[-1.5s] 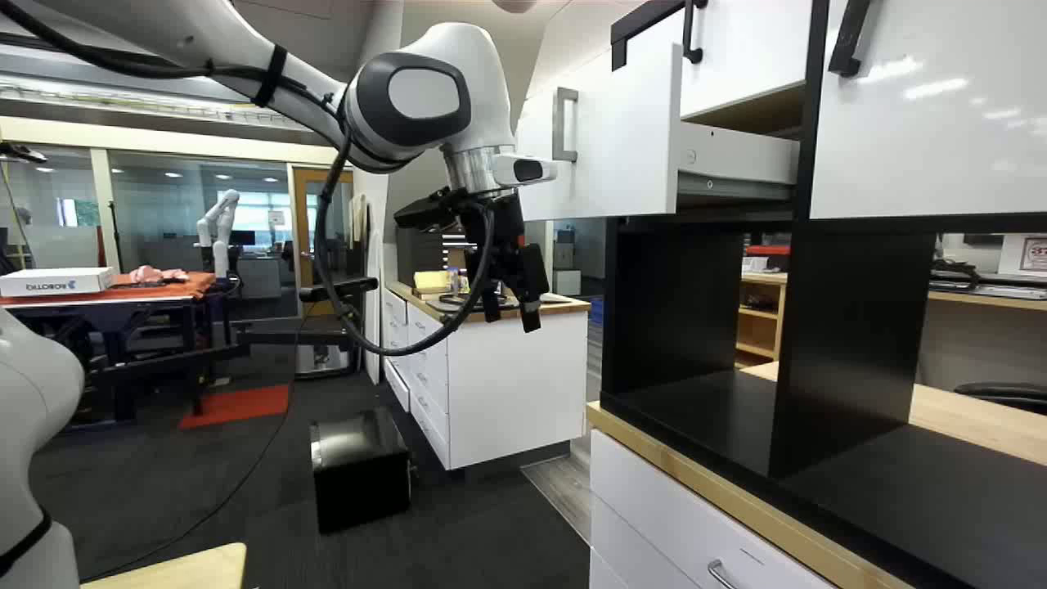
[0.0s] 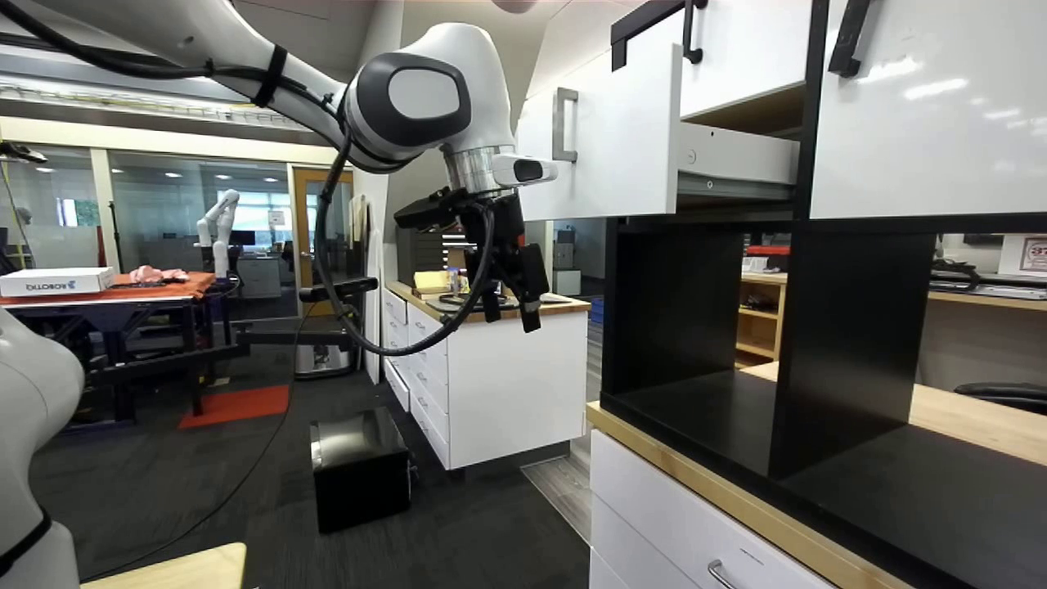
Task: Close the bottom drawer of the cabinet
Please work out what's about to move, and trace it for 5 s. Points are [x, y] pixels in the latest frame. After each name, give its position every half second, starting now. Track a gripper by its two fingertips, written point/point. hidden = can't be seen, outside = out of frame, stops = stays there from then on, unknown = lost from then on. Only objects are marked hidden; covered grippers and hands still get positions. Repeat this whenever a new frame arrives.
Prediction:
gripper: [532, 330]/[496, 321] [531, 330]/[495, 321] [512, 325]/[477, 318] [503, 288]/[469, 286] [517, 251]/[481, 257] [544, 206]/[505, 222] [575, 171]/[534, 191] [586, 143]/[546, 166] [576, 129]/[539, 152] [562, 129]/[542, 141] [554, 113]/[549, 117]

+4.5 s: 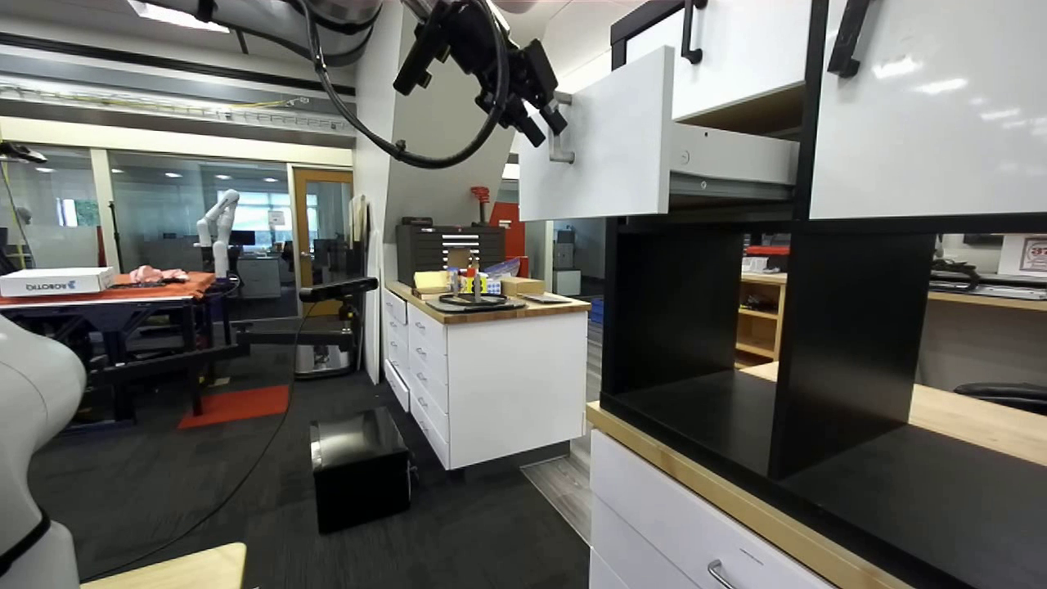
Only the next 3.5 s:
white drawer with silver handle: [631, 147] [631, 147] [636, 147] [650, 149] [670, 152] [692, 156] [711, 160] [713, 162]
gripper: [562, 130]/[542, 142] [554, 113]/[549, 117] [557, 113]/[552, 117] [575, 115]/[569, 119] [611, 121]/[605, 124] [648, 126]/[641, 129] [684, 139]/[676, 142] [688, 224]/[659, 229]

